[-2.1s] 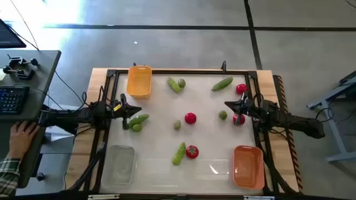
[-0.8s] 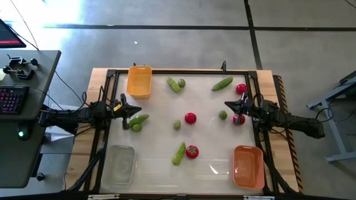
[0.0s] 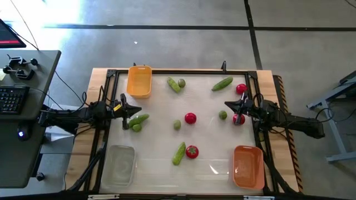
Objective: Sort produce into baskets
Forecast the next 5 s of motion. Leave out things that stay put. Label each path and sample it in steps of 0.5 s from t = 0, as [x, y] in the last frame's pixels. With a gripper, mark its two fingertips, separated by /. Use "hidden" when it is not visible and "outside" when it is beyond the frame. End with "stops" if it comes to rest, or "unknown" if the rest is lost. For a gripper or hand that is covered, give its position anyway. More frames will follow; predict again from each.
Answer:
red tomato: [190, 118] [190, 118] [190, 118] [190, 118] [190, 118] [190, 118] [189, 119] [187, 120] [179, 124] [167, 129] [157, 133]
robot's left gripper: [142, 109]/[142, 109] [142, 108]/[142, 108] [141, 108]/[141, 108] [142, 110]/[142, 110] [142, 110]/[142, 110] [142, 110]/[142, 110] [142, 111]/[142, 111] [142, 112]/[142, 112] [142, 112]/[142, 112] [142, 116]/[142, 116] [140, 124]/[139, 130]
robot's right gripper: [225, 102]/[225, 102] [225, 101]/[225, 101] [221, 107]/[221, 106] [211, 108]/[212, 104] [198, 114]/[201, 105] [191, 121]/[193, 110] [190, 126]/[191, 114] [186, 124]/[188, 116] [175, 128]/[175, 118] [161, 137]/[161, 127] [157, 138]/[157, 129]

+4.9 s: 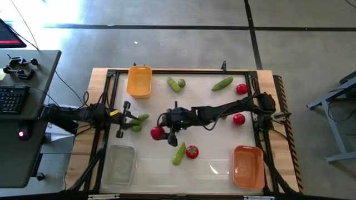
red tomato: [157, 133] [157, 134] [156, 135] [156, 136] [156, 136] [157, 137] [156, 138] [145, 144] [123, 154] [127, 158] [128, 157]
robot's left gripper: [141, 122]/[140, 126] [141, 126]/[138, 135] [146, 126]/[143, 136] [153, 133]/[149, 144] [157, 132]/[154, 141] [158, 132]/[154, 141] [157, 134]/[153, 141] [146, 139]/[140, 148] [122, 151]/[116, 161] [127, 153]/[125, 162] [130, 147]/[130, 156]
robot's right gripper: [158, 137]/[158, 128] [155, 137]/[156, 129] [155, 137]/[156, 129] [156, 139]/[156, 131] [156, 140]/[156, 132] [156, 140]/[156, 132] [158, 140]/[157, 129] [165, 135]/[165, 122] stops

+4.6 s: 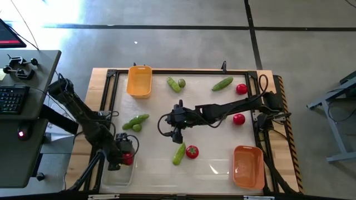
red tomato: [127, 159] [128, 156] [129, 153] [128, 159] [123, 167] [117, 170] [116, 169] [117, 169] [120, 168] [127, 164] [123, 163]
clear plastic basket: [119, 166] [121, 162] [123, 158] [123, 158] [123, 158] [121, 159] stops
robot's left gripper: [128, 152]/[126, 161] [129, 146]/[129, 155] [128, 144]/[129, 154] [128, 152]/[126, 162] [125, 161]/[121, 170] [118, 164]/[112, 173] [119, 162]/[113, 172] [119, 162]/[114, 173] [117, 160]/[111, 171] [124, 157]/[119, 167] [124, 157]/[122, 161]

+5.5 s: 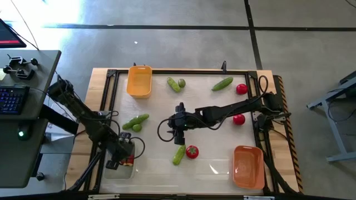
red tomato: [127, 160] [128, 158] [127, 160] [127, 163] [126, 166] [126, 165] [126, 165] [125, 167] stops
robot's left gripper: [126, 156]/[126, 157] [129, 148]/[128, 150] [129, 150]/[129, 150] [128, 156]/[127, 156] [127, 159]/[127, 159] [129, 158]/[129, 158] [130, 155]/[130, 155] [125, 159]/[125, 159] [122, 164]/[122, 164] [118, 164]/[118, 164] [119, 166]/[119, 166]
robot's right gripper: [168, 131]/[168, 124] [168, 131]/[168, 125] [168, 131]/[168, 125] [168, 131]/[169, 125] [168, 132]/[169, 125] [168, 132]/[169, 126] [167, 131]/[167, 129] [168, 130]/[168, 130] [168, 130]/[168, 130] stops

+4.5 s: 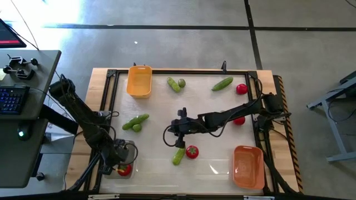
robot's left gripper: [118, 164]/[118, 164] [119, 166]/[119, 166] [127, 159]/[127, 159] [145, 150]/[145, 150] [155, 141]/[155, 141] [163, 125]/[163, 125] [166, 111]/[166, 111] [166, 111]/[166, 111] [168, 116]/[168, 116] [168, 114]/[168, 114] [168, 112]/[168, 112]
robot's right gripper: [168, 130]/[168, 130] [171, 132]/[171, 132] [170, 129]/[170, 129] [178, 125]/[178, 125] [189, 116]/[189, 116] [198, 112]/[198, 112] [203, 110]/[204, 110] [211, 113]/[217, 109] [218, 115]/[226, 110] [219, 117]/[225, 112] [220, 117]/[223, 114]

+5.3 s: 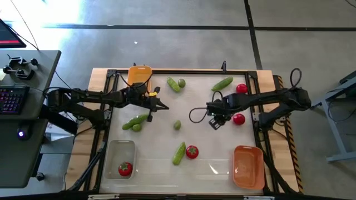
reddish-orange plastic basket: [249, 167] [249, 167] [248, 165] [246, 161] stops
robot's right gripper: [219, 121]/[223, 119] [233, 142]/[237, 140] [242, 149]/[247, 147] [236, 146]/[240, 144] [234, 148]/[239, 145] [233, 150]/[239, 145] [233, 147]/[241, 140] [219, 119]/[223, 112] [215, 95]/[217, 87] [218, 94]/[218, 86] [217, 91]/[216, 83]

